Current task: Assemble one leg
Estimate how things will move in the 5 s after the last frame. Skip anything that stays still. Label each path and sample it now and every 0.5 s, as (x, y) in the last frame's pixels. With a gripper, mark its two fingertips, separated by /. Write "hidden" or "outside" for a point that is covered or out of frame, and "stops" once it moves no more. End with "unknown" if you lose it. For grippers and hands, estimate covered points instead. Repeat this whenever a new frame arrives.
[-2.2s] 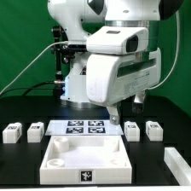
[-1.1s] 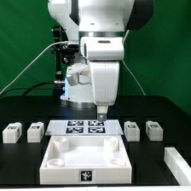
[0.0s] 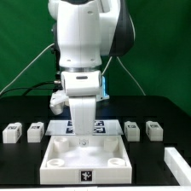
white square tabletop: (86, 160) (86, 160) (86, 160) (86, 160) (85, 158) (85, 157) (85, 157) (86, 158) (87, 158) (92, 161) (112, 165)
gripper: (83, 145)/(82, 133) (83, 145)/(82, 133) (83, 140)/(83, 138) (83, 139)/(83, 139) (83, 142)/(82, 137) (84, 144)/(83, 132) (84, 148)/(84, 136) (84, 146)/(84, 138) (84, 143)/(84, 141) (84, 143)/(84, 142) (110, 148)/(109, 147)

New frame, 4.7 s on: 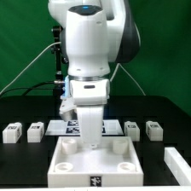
white square tabletop: (95, 163) (124, 167) (135, 169) stops
gripper: (91, 145)/(91, 144) (121, 149)/(121, 148) (124, 155)/(124, 153) (124, 158)/(122, 150) (125, 161)/(121, 148) (124, 160)/(120, 146) (134, 135)/(138, 125) (145, 133)/(165, 124) (147, 130)/(174, 125) (152, 123)/(179, 120) (147, 124)/(174, 122)

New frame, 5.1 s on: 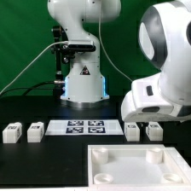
white table leg with tags: (154, 131) (154, 131) (154, 131) (154, 131) (157, 131) (157, 129) (158, 117) (159, 107) (161, 104) (165, 103) (173, 112)
gripper: (147, 124)/(174, 123) (148, 125)/(173, 124) (149, 128)/(173, 127) (148, 131)/(171, 129) (154, 130)/(165, 130) (154, 130)/(165, 130) (155, 120)/(166, 118) (154, 96)/(168, 94) (160, 93)/(174, 91) (158, 91)/(175, 88) (160, 98)/(178, 95)

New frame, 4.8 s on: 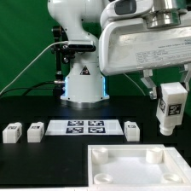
white table leg with tags: (171, 108) (175, 118) (175, 133) (172, 146) (172, 148) (173, 150) (175, 153) (174, 155) (173, 157) stops
gripper: (160, 97)/(178, 94) (166, 109)/(183, 106) (161, 121)/(179, 118) (160, 135)/(177, 132) (166, 132)/(183, 129) (164, 133)/(181, 130) (164, 141)/(181, 139) (162, 146)/(179, 143) (162, 145)/(179, 143) (152, 148)/(188, 143) (151, 148)/(188, 143)

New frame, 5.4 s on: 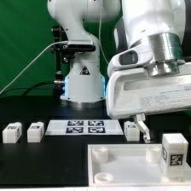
gripper: (155, 140)/outside (161, 135)/outside (159, 138)/outside (153, 146)/outside (149, 152)/(189, 148) (161, 150)/(180, 151) (165, 148)/(181, 153) (174, 150)/(183, 158) (179, 147)/(188, 162) (163, 145)/outside (158, 150)/outside

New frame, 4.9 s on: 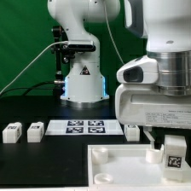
gripper: (162, 148)/outside (149, 151)/outside (161, 151)/(180, 153) (165, 149)/(177, 156) (173, 148)/(175, 155) (164, 144)/(185, 158) (159, 147)/outside (155, 151)/outside (165, 150)/(183, 153) (175, 150)/(183, 157) (174, 148)/(184, 161)

